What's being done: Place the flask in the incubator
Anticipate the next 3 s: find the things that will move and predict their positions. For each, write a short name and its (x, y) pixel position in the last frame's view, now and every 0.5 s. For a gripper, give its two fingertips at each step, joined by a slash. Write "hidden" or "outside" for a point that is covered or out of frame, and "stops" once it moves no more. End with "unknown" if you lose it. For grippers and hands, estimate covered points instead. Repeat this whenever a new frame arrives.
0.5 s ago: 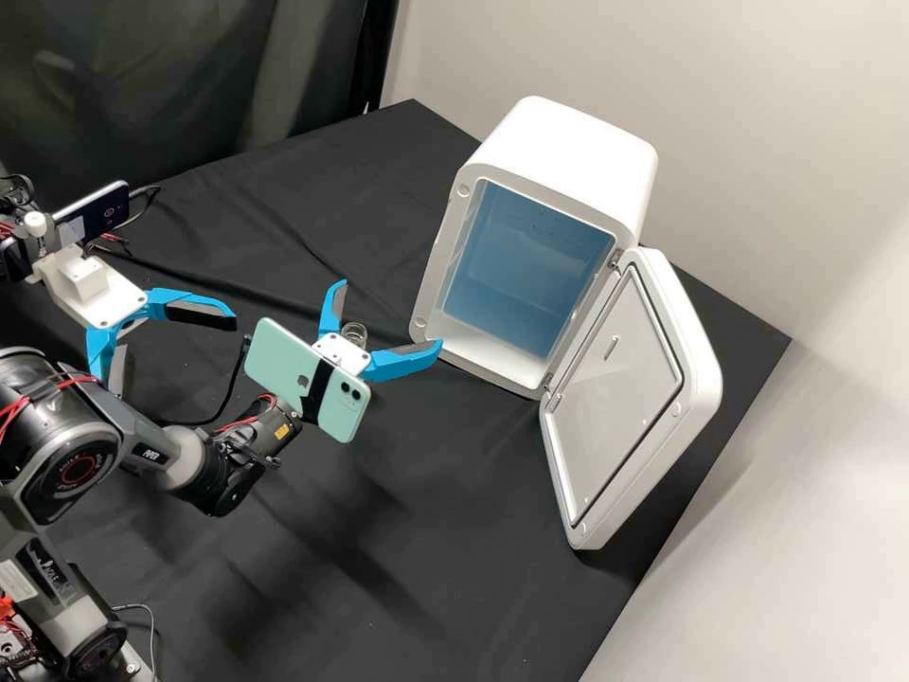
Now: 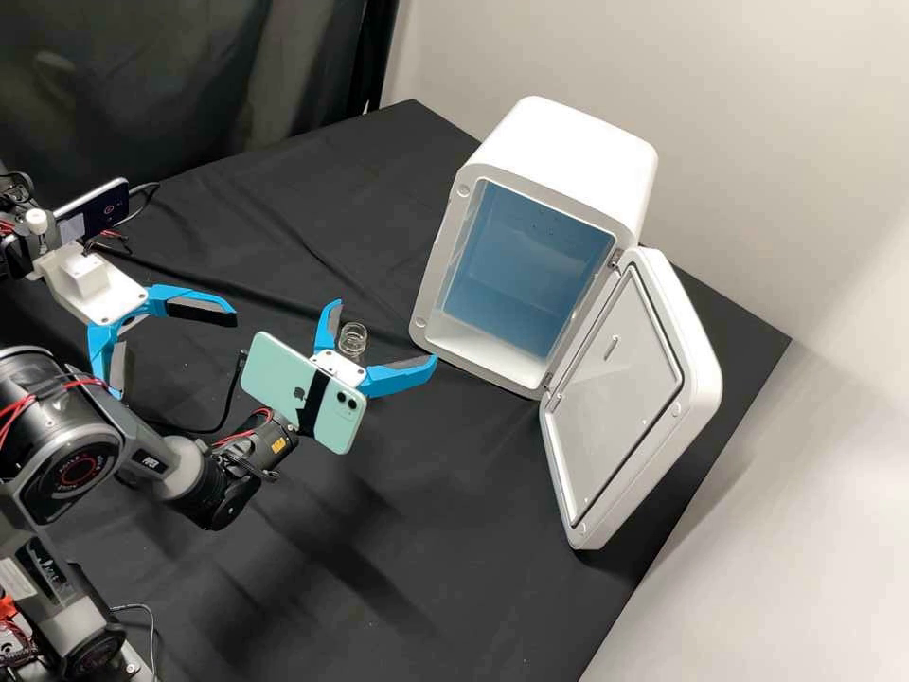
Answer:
left gripper: (236, 318)/(116, 402) (233, 323)/(113, 407) (229, 327)/(110, 412) (224, 331)/(106, 416) (223, 331)/(105, 416) (220, 331)/(102, 416) (220, 340)/(102, 425)
right gripper: (341, 300)/(436, 358) (360, 330)/(451, 395) (379, 361)/(466, 431) (382, 398)/(466, 469) (343, 372)/(436, 427) (278, 320)/(387, 355) (239, 311)/(351, 340)

